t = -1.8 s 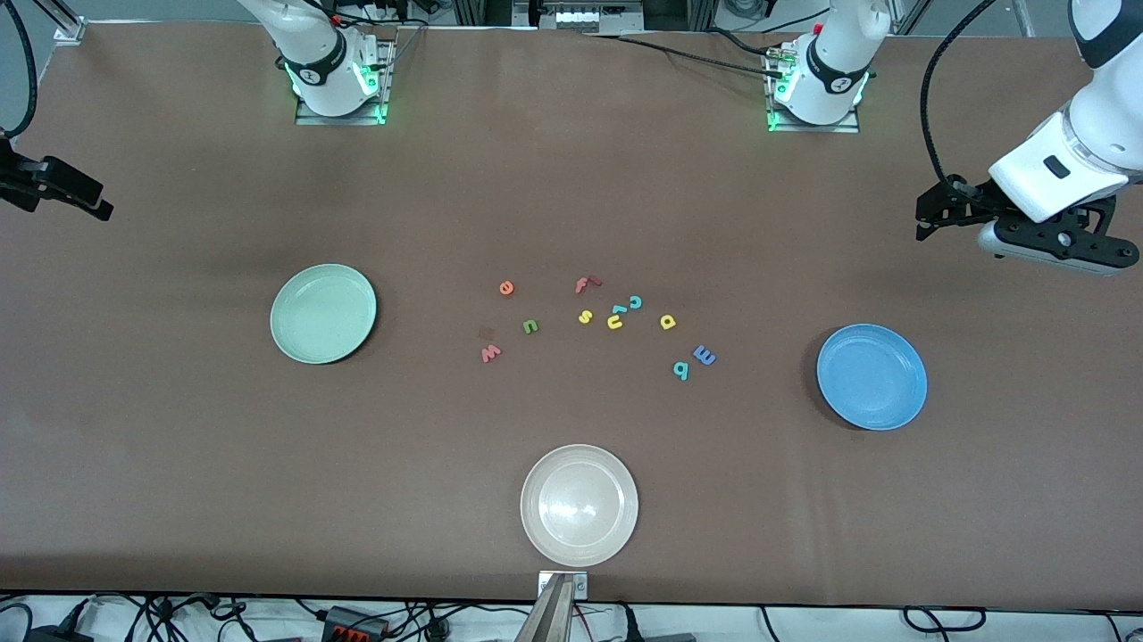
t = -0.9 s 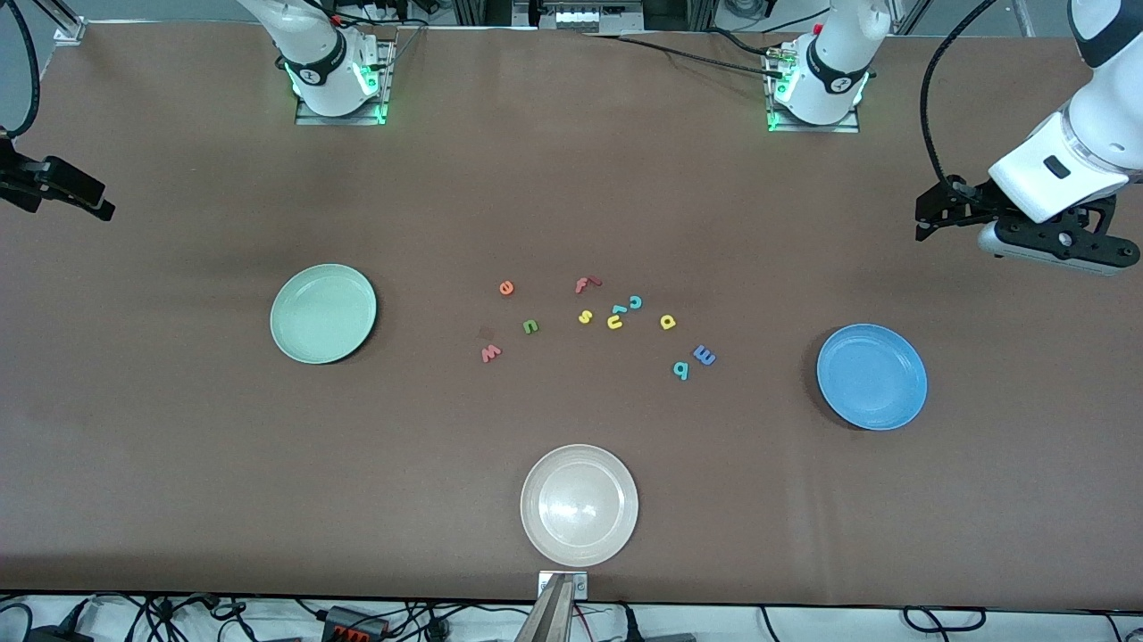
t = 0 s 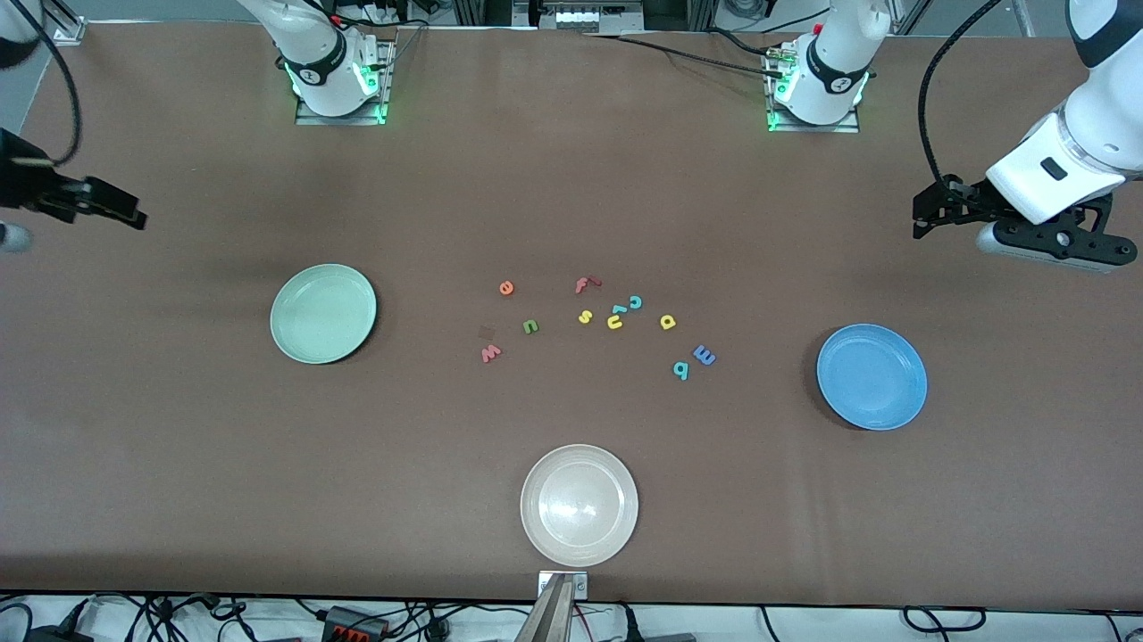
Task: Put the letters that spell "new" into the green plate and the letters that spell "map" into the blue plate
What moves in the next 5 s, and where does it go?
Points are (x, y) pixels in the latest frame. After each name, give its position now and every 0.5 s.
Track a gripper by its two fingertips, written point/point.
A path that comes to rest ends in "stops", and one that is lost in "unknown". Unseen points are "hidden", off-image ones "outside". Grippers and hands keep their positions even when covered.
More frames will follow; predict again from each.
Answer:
robot's left gripper: (917, 233)/(989, 246) (875, 251)/(940, 266) (759, 324)/(814, 309) (707, 355)/(745, 330) (698, 358)/(722, 336) (696, 363)/(716, 343) (696, 362)/(713, 346) (699, 363)/(708, 354) (729, 359)/(739, 351) (824, 366)/(838, 364) (848, 373)/(871, 374)
robot's right gripper: (80, 219)/(144, 225) (252, 287)/(307, 284) (406, 296)/(456, 289) (467, 295)/(510, 287) (489, 285)/(521, 280) (493, 291)/(520, 287) (500, 294)/(513, 292) (405, 314)/(420, 315) (325, 304)/(339, 306) (336, 303)/(350, 305) (329, 319)/(375, 326)

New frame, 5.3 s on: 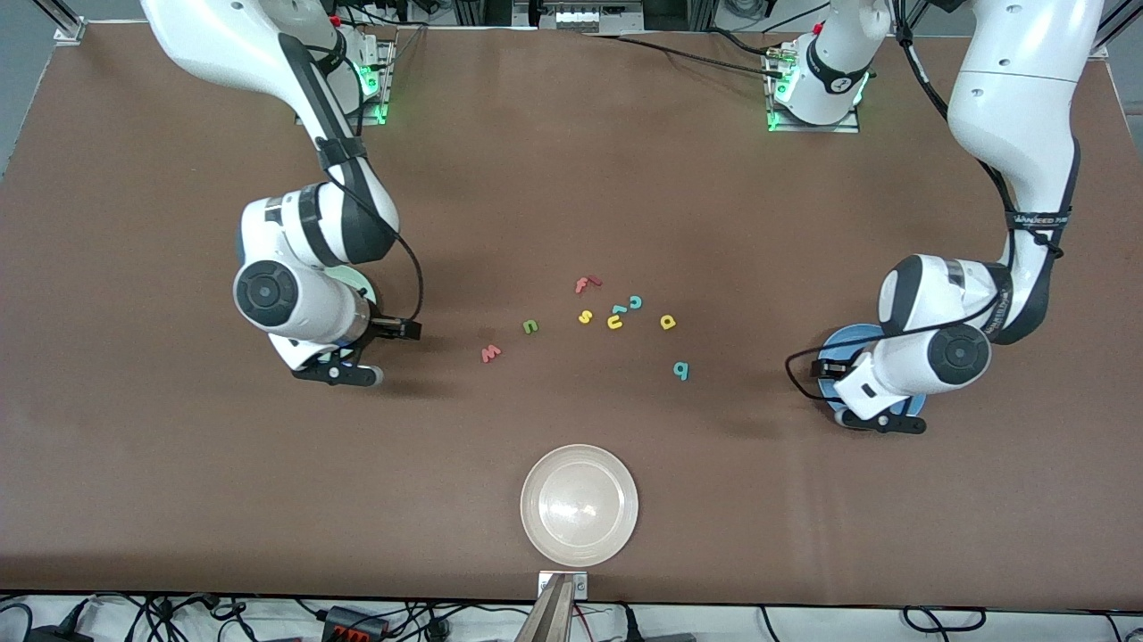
teal letter p: (680, 371) (680, 371) hidden hidden hidden hidden hidden hidden hidden (850, 355) (850, 355)
robot's left gripper: (818, 374)/(861, 378) (709, 355)/(758, 368) (666, 356)/(711, 365) (665, 365)/(696, 370) (675, 368)/(688, 370) (726, 378)/(740, 380) (843, 376)/(858, 380) (843, 348)/(869, 354) (777, 339)/(827, 340) (677, 322)/(723, 308) (647, 318)/(684, 305)
robot's right gripper: (362, 329)/(411, 334) (425, 336)/(466, 358) (465, 336)/(497, 367) (477, 340)/(502, 369) (486, 350)/(498, 364) (477, 351)/(486, 360) (385, 325)/(397, 332) (310, 297)/(323, 302) (306, 305)/(318, 309) (303, 309)/(336, 318) (399, 309)/(448, 310)

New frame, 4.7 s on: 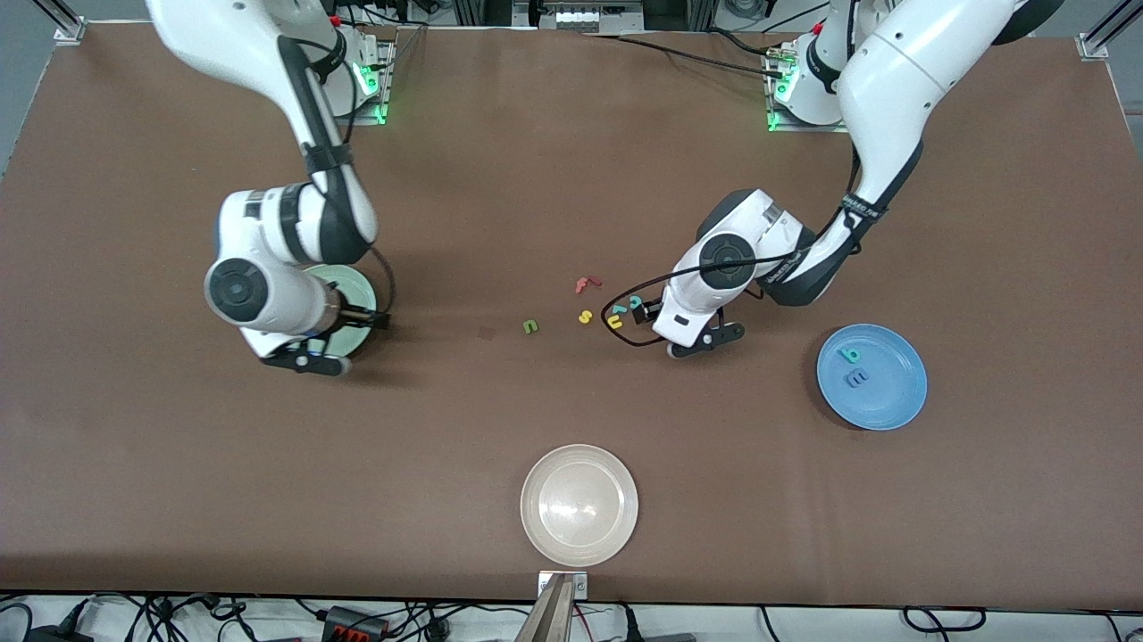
robot's left gripper: (647, 317)/(690, 302) (651, 322)/(678, 312) (657, 324)/(673, 318) (680, 330)/(693, 326) (773, 345)/(788, 344) (859, 360)/(875, 363) (875, 367)/(896, 371) (852, 366)/(905, 379) (858, 349)/(918, 365) (853, 323)/(920, 341) (916, 287)/(985, 302)
robot's right gripper: (331, 314)/(379, 322) (446, 312)/(494, 308) (497, 326)/(534, 319) (516, 320)/(548, 311) (519, 325)/(546, 317) (525, 327)/(541, 322) (517, 335)/(529, 331) (401, 329)/(415, 329) (319, 295)/(332, 296) (308, 286)/(321, 287) (315, 287)/(331, 288)

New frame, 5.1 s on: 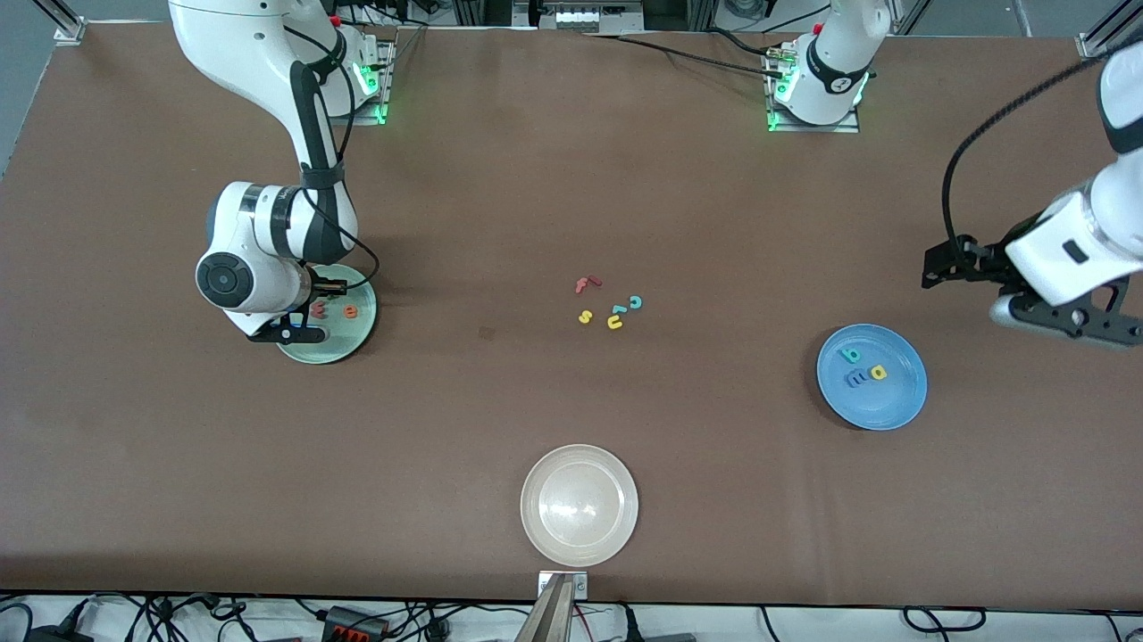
robot's left gripper: (926, 281)/(996, 296) (931, 233)/(1004, 247) stops
robot's right gripper: (311, 288)/(334, 289) (277, 293)/(327, 298) (222, 317)/(279, 326) (211, 327)/(268, 336) (146, 332)/(208, 338) (32, 298)/(96, 308) (11, 248)/(85, 255) (38, 221)/(108, 229) (51, 198)/(120, 205) (52, 183)/(120, 189) (51, 182)/(120, 188)

